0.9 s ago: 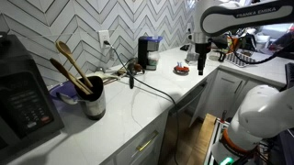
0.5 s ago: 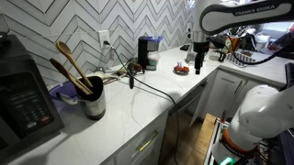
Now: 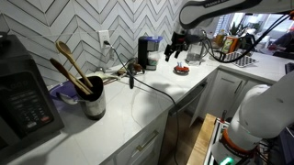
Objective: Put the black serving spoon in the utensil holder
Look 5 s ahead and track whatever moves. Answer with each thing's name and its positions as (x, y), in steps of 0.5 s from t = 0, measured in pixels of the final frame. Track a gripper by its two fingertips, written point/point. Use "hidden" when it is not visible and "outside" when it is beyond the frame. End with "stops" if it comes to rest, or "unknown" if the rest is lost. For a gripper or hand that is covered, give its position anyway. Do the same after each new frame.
black slotted serving spoon: (131, 75) (131, 75) (131, 75) (131, 75) (130, 75) (129, 74) (125, 70) (123, 59) (122, 44) (117, 26) (113, 8)
gripper: (176, 58)/(168, 62) (152, 60)/(142, 59) (148, 60)/(137, 58) (138, 66)/(127, 63) (133, 71)/(125, 70) (129, 73)/(126, 72) (126, 71)/(124, 70) (121, 55)/(120, 54) (121, 42)/(119, 42) (120, 13)/(119, 13) outside

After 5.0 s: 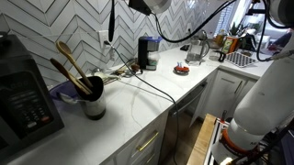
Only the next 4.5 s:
black slotted serving spoon: (113, 8) (94, 3) (102, 15) (96, 16) (90, 19) (84, 23) (79, 31) (77, 44) (75, 58) (76, 65)
gripper: outside outside (96, 2)/(94, 1) (89, 1)/(88, 0) outside (75, 14)/(74, 14) (73, 23)/(72, 24) (71, 40)/(70, 40) (68, 57)/(67, 57) (71, 64)/(70, 65)

